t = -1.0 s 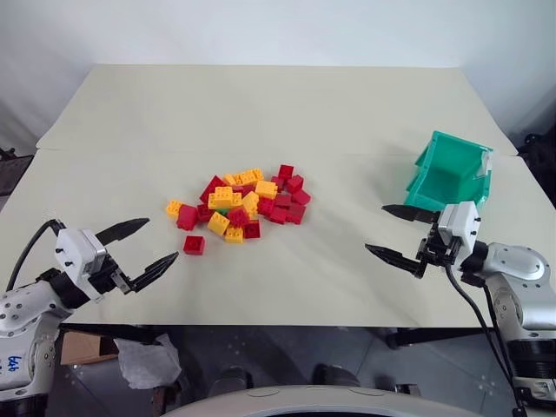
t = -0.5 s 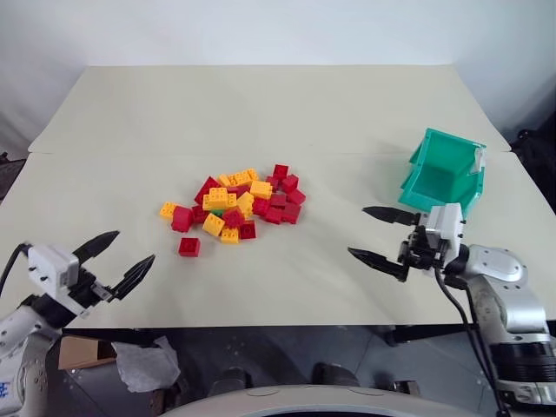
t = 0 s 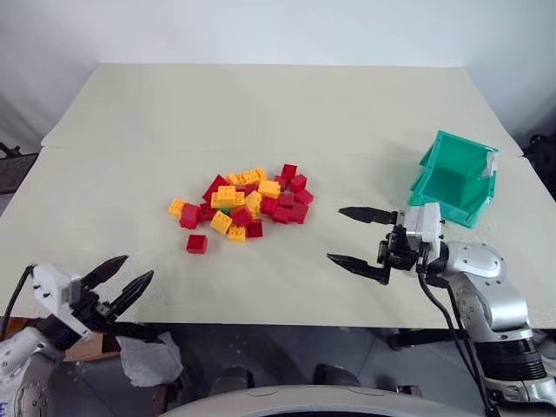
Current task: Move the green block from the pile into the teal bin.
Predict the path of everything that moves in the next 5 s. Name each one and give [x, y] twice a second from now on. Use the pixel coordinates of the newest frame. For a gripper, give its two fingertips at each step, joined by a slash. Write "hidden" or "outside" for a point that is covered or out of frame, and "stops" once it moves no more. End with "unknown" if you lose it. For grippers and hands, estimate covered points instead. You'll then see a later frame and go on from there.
green block: [226, 208] [224, 208] [226, 199] [228, 199] [223, 202] [227, 201] [226, 200] [227, 200] [230, 187] [307, 211] [346, 246]
long yellow block: [228, 200] [226, 200] [217, 176] [204, 170] [198, 173] [202, 171] stops
small yellow block: [227, 193] [224, 193] [221, 169] [222, 166] [217, 169] [221, 168] [220, 167] [220, 167] [222, 165] hidden [223, 166]
small yellow block: [221, 222] [220, 222] [224, 220] [227, 227] [227, 236] [229, 235] [228, 235] [228, 235] [231, 235] [230, 235] hidden
small yellow block: [236, 233] [235, 233] [235, 235] [240, 241] [246, 255] [249, 253] stops
long red block: [215, 189] [214, 189] [209, 187] [207, 184] [203, 190] [207, 189] [206, 189] [207, 189] [209, 187] hidden [210, 188]
left gripper: [129, 255]/[154, 270] [220, 224]/[218, 228] [219, 180]/[217, 184] [232, 208]/[231, 212] [189, 209]/[189, 216] [142, 219]/[170, 242] [194, 182]/[212, 210] [219, 185]/[229, 211] [223, 175]/[233, 196] [306, 197]/[305, 221] [350, 228]/[344, 258]
right gripper: [338, 210]/[327, 255] [349, 209]/[334, 252] [351, 206]/[332, 248] [349, 205]/[330, 246] [347, 206]/[328, 247] [345, 200]/[327, 242] [343, 200]/[325, 242] [350, 202]/[329, 243] [357, 200]/[334, 242] [409, 216]/[378, 251] [428, 233]/[391, 265]

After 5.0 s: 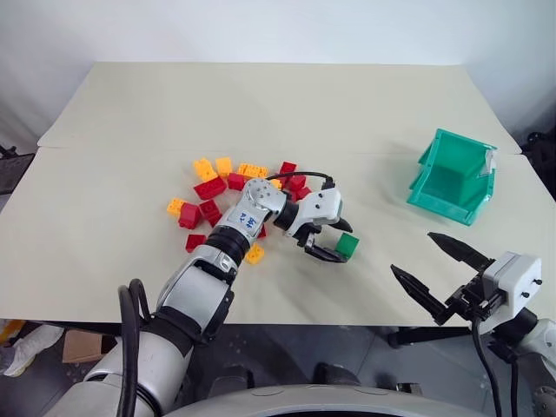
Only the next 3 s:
green block: [347, 246] [344, 246] [344, 246] [345, 247] [343, 243] [364, 220] [458, 166]
left gripper: [353, 230]/[347, 260] [309, 190]/[308, 230] [227, 213]/[234, 250] [218, 232]/[228, 271] [228, 227]/[239, 269] [241, 219]/[252, 261] [248, 191]/[271, 225]
right gripper: [427, 234]/[391, 265] [432, 230]/[395, 262] [436, 234]/[409, 270] [379, 227]/[362, 260] [352, 234]/[339, 256] [374, 217]/[356, 234] [465, 170]/[441, 177]

